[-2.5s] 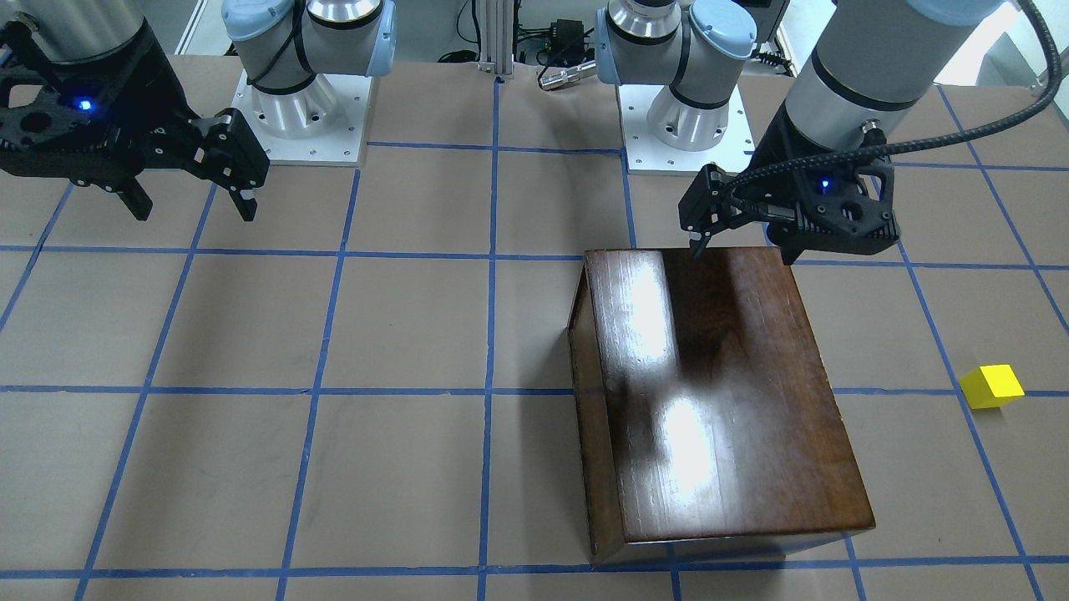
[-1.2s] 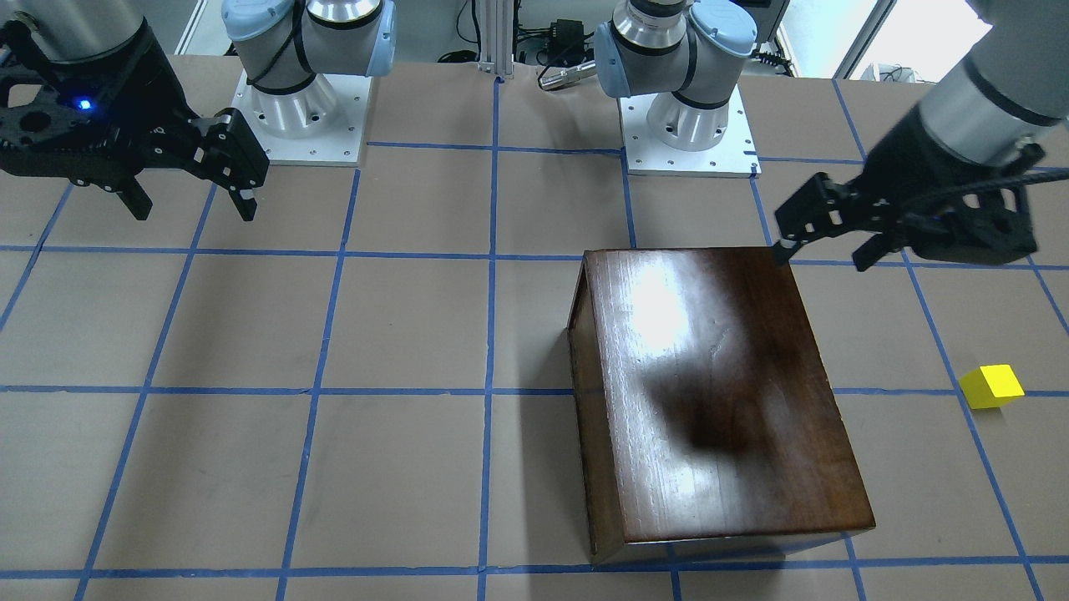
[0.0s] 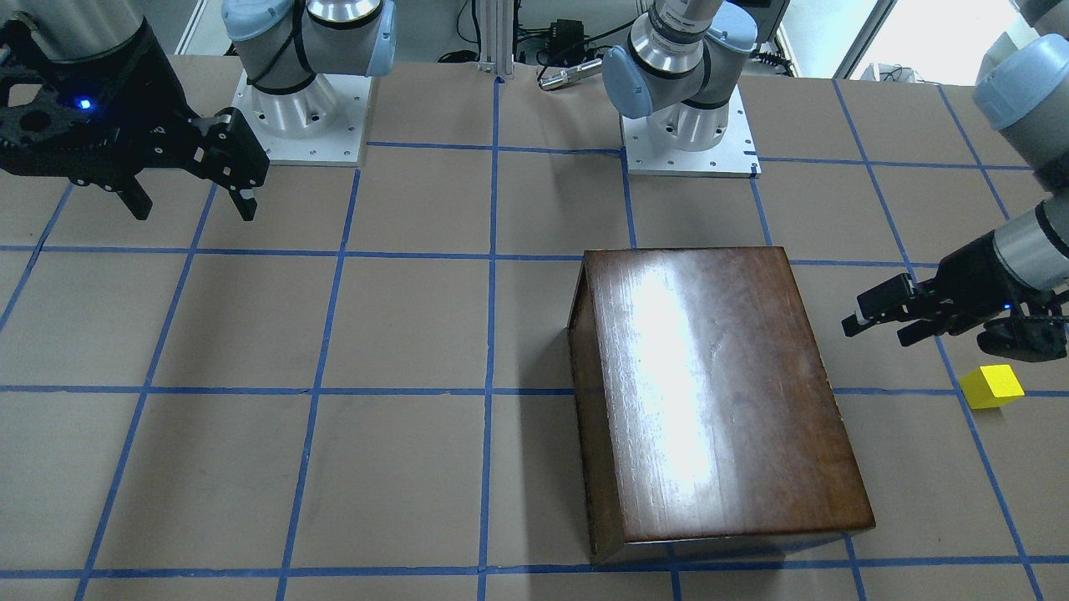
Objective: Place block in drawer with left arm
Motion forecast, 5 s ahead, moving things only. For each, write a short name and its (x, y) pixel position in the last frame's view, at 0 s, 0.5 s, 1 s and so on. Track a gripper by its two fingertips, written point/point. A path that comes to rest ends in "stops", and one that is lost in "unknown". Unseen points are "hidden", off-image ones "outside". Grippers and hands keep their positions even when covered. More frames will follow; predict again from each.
robot's left gripper: (895, 340)/(844, 331) (881, 358)/(832, 352) (875, 375)/(825, 367) (865, 382)/(814, 372) (862, 385)/(811, 374) (860, 385)/(810, 374) (859, 386)/(810, 375) (857, 387)/(808, 377) (860, 389)/(811, 379) (872, 388)/(822, 379) (881, 385)/(830, 376)

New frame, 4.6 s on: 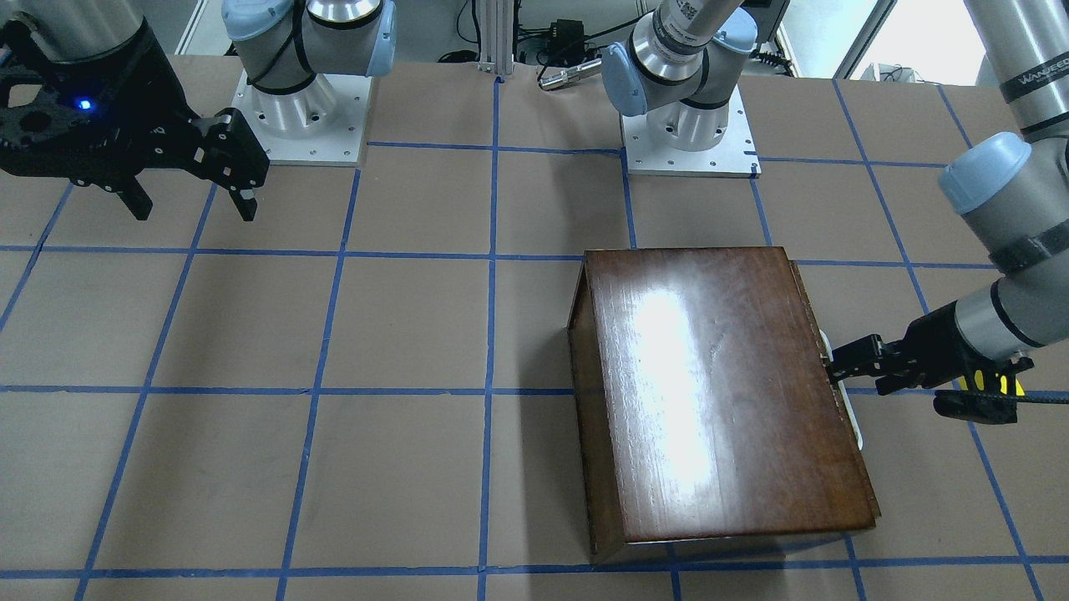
wooden drawer with pale interior: (742, 396) (752, 396) (763, 395) (773, 395) (784, 394) (793, 393) (803, 392) (812, 392) stops
robot's left gripper: (873, 388)/(822, 379) (883, 384)/(832, 376) (901, 382)/(850, 375) (908, 381)/(856, 374) (919, 377)/(868, 372) (929, 376)/(877, 371) (942, 369)/(890, 366) (956, 365)/(904, 363) (958, 365)/(906, 362) (982, 363)/(929, 361) (1023, 357)/(966, 350)

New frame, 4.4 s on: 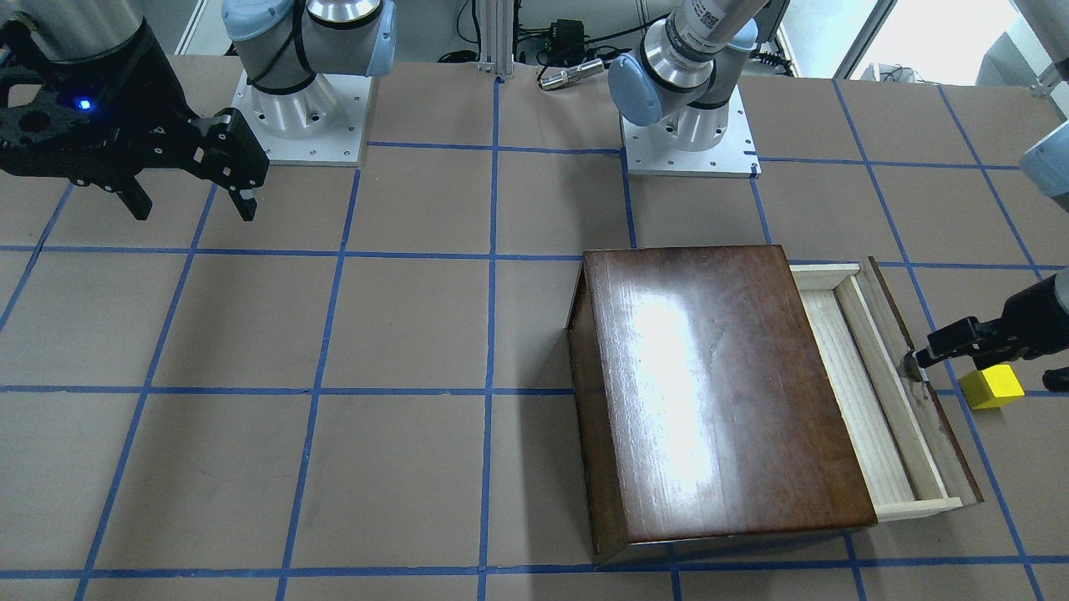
robot's left gripper: (973, 364)/(920, 362) (1019, 358)/(963, 353) (1041, 359)/(982, 347) (1057, 366)/(995, 338) (1067, 387)/(1013, 339) (1050, 402)/(1011, 348) (1023, 402)/(992, 349) (1016, 402)/(986, 350) (1003, 406)/(975, 355) (1000, 410)/(971, 359) (995, 410)/(971, 366)

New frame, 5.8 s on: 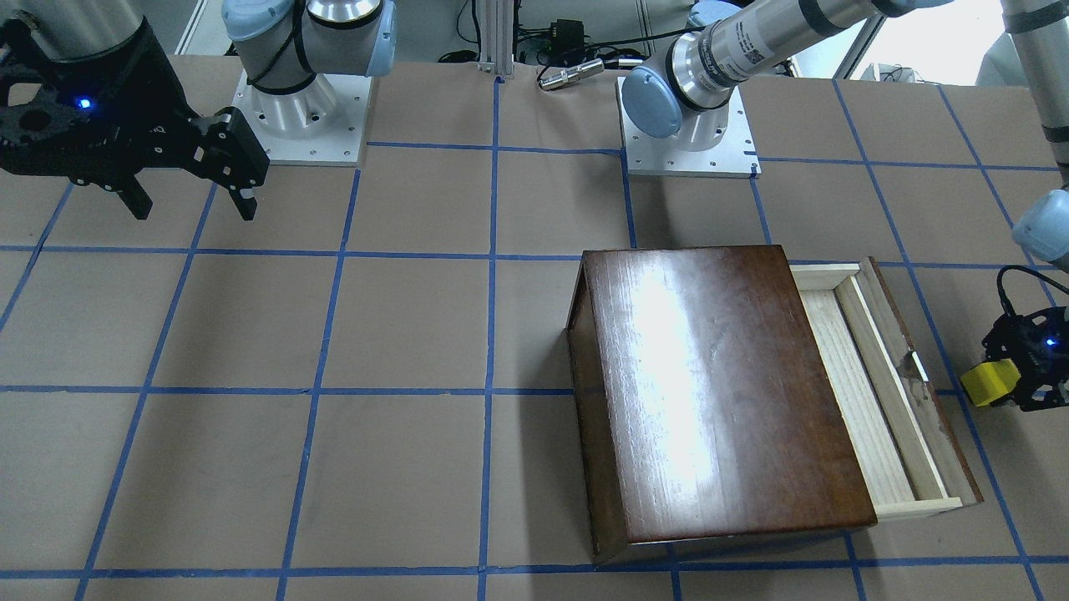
yellow block: (991, 382) (1021, 371) (1024, 360) (976, 348) (940, 349) (911, 358) (881, 366) (867, 373) (863, 380) stops
robot's left gripper: (993, 403)/(976, 373) (1024, 398)/(1004, 368) (1050, 383)/(1027, 349) (998, 371)/(976, 332) (909, 382)/(892, 343) (875, 390)/(861, 352) (872, 395)/(858, 358) (864, 400)/(849, 363) (867, 410)/(848, 361) (894, 408)/(860, 345) (886, 370)/(832, 307)

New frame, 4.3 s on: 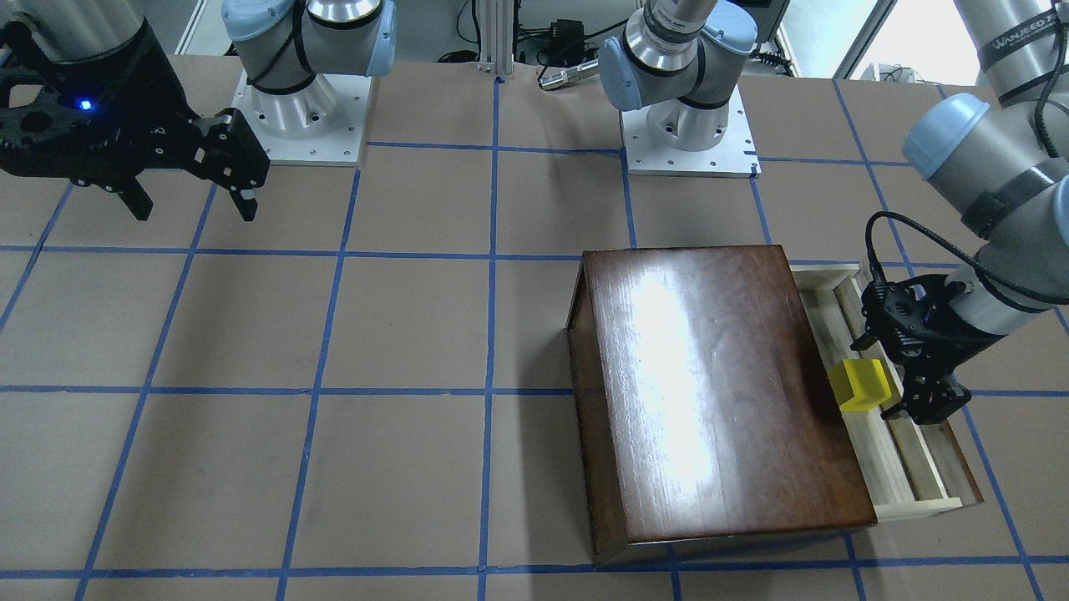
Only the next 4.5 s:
robot's left gripper: (882, 414)/(854, 351) (909, 390)/(861, 326) (843, 343)/(783, 284) (806, 312)/(737, 263) (781, 289)/(702, 261) (769, 266)/(687, 257) (762, 247)/(680, 241) stops

